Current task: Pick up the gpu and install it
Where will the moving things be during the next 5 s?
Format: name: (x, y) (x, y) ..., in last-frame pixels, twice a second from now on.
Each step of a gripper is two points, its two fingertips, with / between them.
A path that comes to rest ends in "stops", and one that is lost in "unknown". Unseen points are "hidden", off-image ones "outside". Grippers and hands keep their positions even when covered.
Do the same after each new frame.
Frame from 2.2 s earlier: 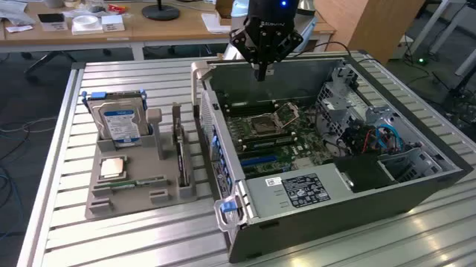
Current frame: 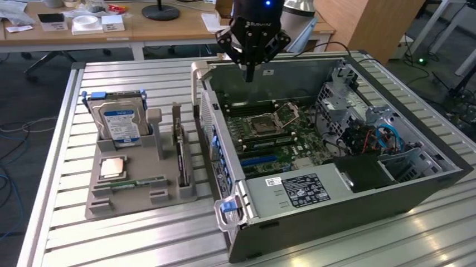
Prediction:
gripper: (249, 79)/(249, 79) (238, 80)/(238, 80) (228, 81)/(228, 81) (218, 82)/(218, 82) (209, 83)/(209, 83) (200, 84)/(200, 84) (191, 85)/(191, 85) (184, 85)/(184, 85) (178, 86)/(178, 86) (173, 86)/(173, 86) (171, 86)/(171, 87)

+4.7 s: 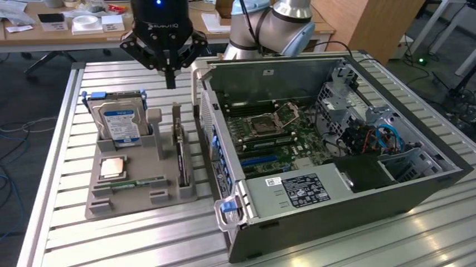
gripper: (171, 86)/(171, 86) (171, 87)/(171, 87) (171, 88)/(171, 88) (171, 92)/(171, 92) (171, 95)/(171, 95) (172, 99)/(172, 99) (172, 102)/(172, 102) (170, 103)/(170, 103) stops

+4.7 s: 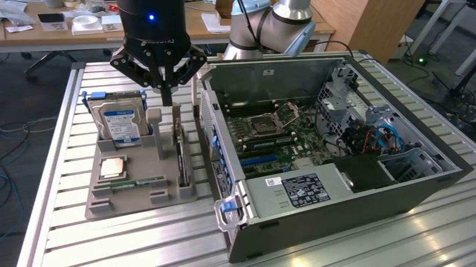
gripper: (168, 104)/(167, 104) (168, 104)/(167, 104) (173, 103)/(162, 104) (177, 103)/(157, 104) (178, 104)/(158, 105) (178, 108)/(158, 109) (178, 112)/(159, 113) (179, 116)/(159, 117) (179, 119)/(160, 121) (179, 122)/(161, 124) (179, 125)/(161, 127)

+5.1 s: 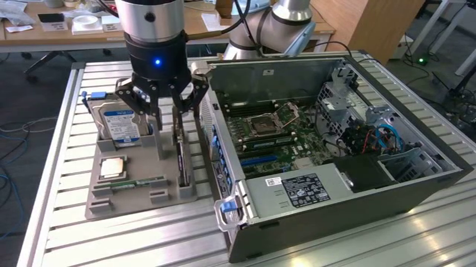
gripper: (179, 125)/(161, 127) (180, 126)/(161, 128) (180, 126)/(161, 128) (180, 128)/(162, 130) (180, 132)/(162, 133) (180, 134)/(163, 135) (180, 134)/(163, 135) (182, 134)/(164, 135) (182, 137)/(165, 138) (183, 140)/(166, 141) (183, 143)/(166, 144)

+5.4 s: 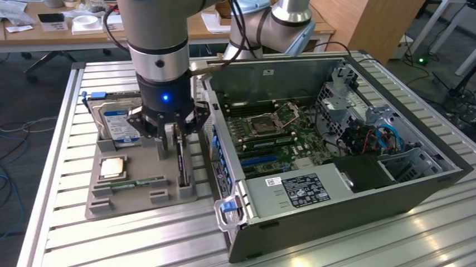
gripper: (183, 145)/(166, 147) (184, 148)/(168, 149) (185, 148)/(169, 150) (186, 150)/(170, 151) (187, 150)/(171, 152) (187, 151)/(171, 153) (187, 152)/(171, 154) stops

